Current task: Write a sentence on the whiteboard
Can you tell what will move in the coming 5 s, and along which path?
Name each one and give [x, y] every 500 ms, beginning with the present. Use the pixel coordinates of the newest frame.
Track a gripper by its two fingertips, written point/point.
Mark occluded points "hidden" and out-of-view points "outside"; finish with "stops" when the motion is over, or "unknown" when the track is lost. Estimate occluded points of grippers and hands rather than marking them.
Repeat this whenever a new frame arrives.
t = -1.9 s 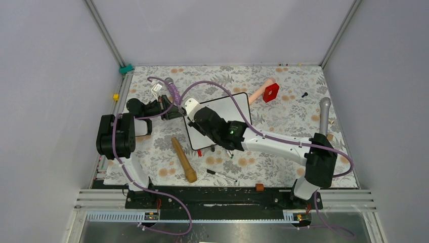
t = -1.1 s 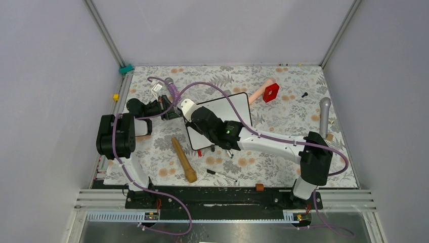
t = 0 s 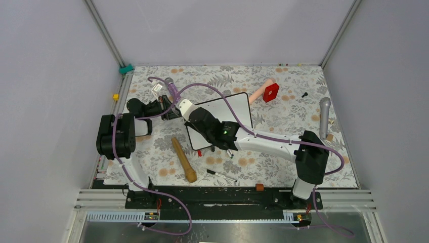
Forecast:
robot's right gripper: [197, 116]/[198, 115] [196, 118]/[197, 117] [197, 118]/[197, 118] [198, 118]/[199, 117] [200, 121]/[201, 120] [200, 124]/[200, 123] [197, 124]/[198, 123] [198, 122]/[199, 121] [215, 122]/[216, 121] [205, 129]/[205, 128] [202, 120]/[202, 119]

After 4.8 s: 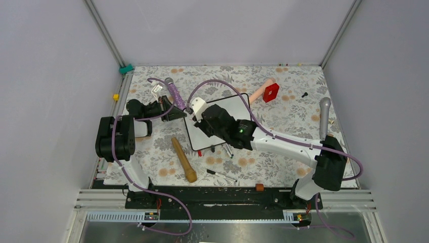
robot's right gripper: [201, 122]/[201, 121] [208, 113]/[209, 112] [207, 115]/[208, 114] [207, 116]/[207, 115] [205, 118]/[206, 117] [205, 119]/[206, 118] [204, 119]/[205, 118] [206, 117]/[207, 116] stops

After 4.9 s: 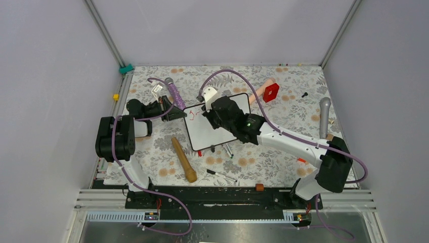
white marker with red tip: [207, 117] [206, 116] [205, 116] [204, 115] [204, 116] [204, 117] [205, 120] [205, 121] [206, 120] [210, 117] [220, 113]
robot's right gripper: [207, 115]/[208, 114] [206, 116]/[207, 115] [205, 115]/[206, 115] [205, 114]/[205, 114] [205, 115]/[205, 114] [205, 117]/[206, 116] [207, 121]/[208, 120] [208, 122]/[209, 121] [209, 122]/[209, 121] [211, 117]/[212, 116] [220, 103]/[221, 102]

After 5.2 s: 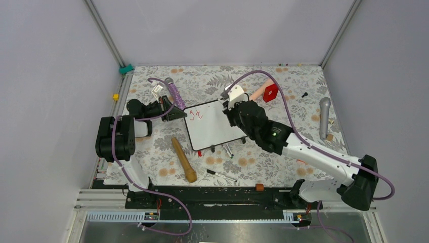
white marker with red tip: [226, 111] [229, 119] [240, 123] [239, 121] [235, 119] [236, 118] [236, 116] [236, 116] [234, 115] [233, 114] [238, 115]
robot's left gripper: [187, 114]/[187, 114] [187, 114]/[187, 114] [187, 114]/[187, 114] [187, 115]/[187, 115] [187, 115]/[187, 115] [187, 114]/[187, 114] [188, 111]/[187, 118] [167, 105]/[173, 114] [140, 109]/[157, 107] [146, 121]/[164, 119] [142, 116]/[161, 112]
robot's right gripper: [225, 107]/[226, 106] [226, 115]/[227, 114] [236, 111]/[237, 110] [240, 115]/[241, 114] [236, 120]/[237, 120] [236, 118]/[237, 117] [237, 117]/[238, 116] [237, 117]/[238, 116] [235, 116]/[236, 115] [232, 116]/[233, 115] [242, 119]/[243, 119]

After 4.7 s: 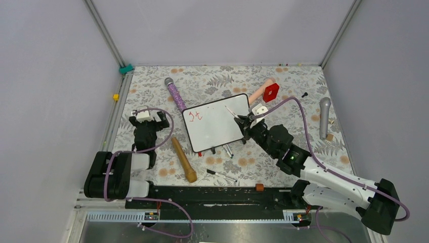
white marker with red tip: [235, 116] [242, 114] [249, 116] [249, 120] [241, 120] [239, 121] [235, 122] [229, 127] [225, 130] [226, 130] [231, 135]
robot's left gripper: [145, 115]/[163, 112] [142, 117]/[160, 113] [141, 118]/[160, 113] [141, 118]/[160, 113] [141, 118]/[160, 113] [141, 118]/[160, 113] [141, 118]/[160, 113] [141, 118]/[160, 113] [139, 110]/[158, 105] [184, 122]/[196, 129] [213, 133]/[221, 151]
robot's right gripper: [236, 117]/[237, 116] [242, 116]/[244, 115] [248, 116]/[250, 115] [256, 117]/[257, 117] [240, 120]/[241, 120] [236, 120]/[237, 120] [240, 123]/[241, 122] [225, 125]/[226, 124] [221, 127]/[222, 127] [224, 127]/[225, 127] [230, 132]/[231, 132]

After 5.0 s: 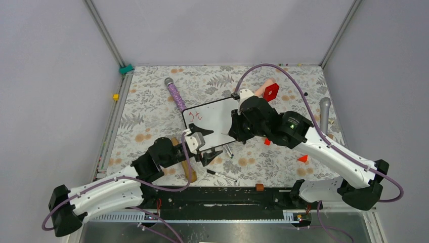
white marker with red tip: [232, 136] [230, 139] hidden hidden hidden hidden [240, 130] [240, 126] [239, 126] [235, 110] [235, 114]
robot's left gripper: [214, 132]/[222, 150] [221, 131]/[226, 145] [227, 138]/[228, 141] [227, 141]/[227, 142] [227, 140]/[227, 142] [220, 129]/[226, 143] [178, 115]/[196, 120] [171, 120]/[182, 116] [176, 124]/[186, 125] [175, 131]/[187, 134] [183, 135]/[194, 139]
robot's right gripper: [230, 133]/[231, 132] [227, 136]/[228, 136] [226, 138]/[227, 138] [224, 142]/[228, 140] [224, 142]/[227, 141] [228, 140]/[229, 140] [237, 130]/[238, 129] [237, 125]/[238, 124] [237, 126]/[238, 125] [230, 112]/[231, 111] [232, 108]/[234, 108]

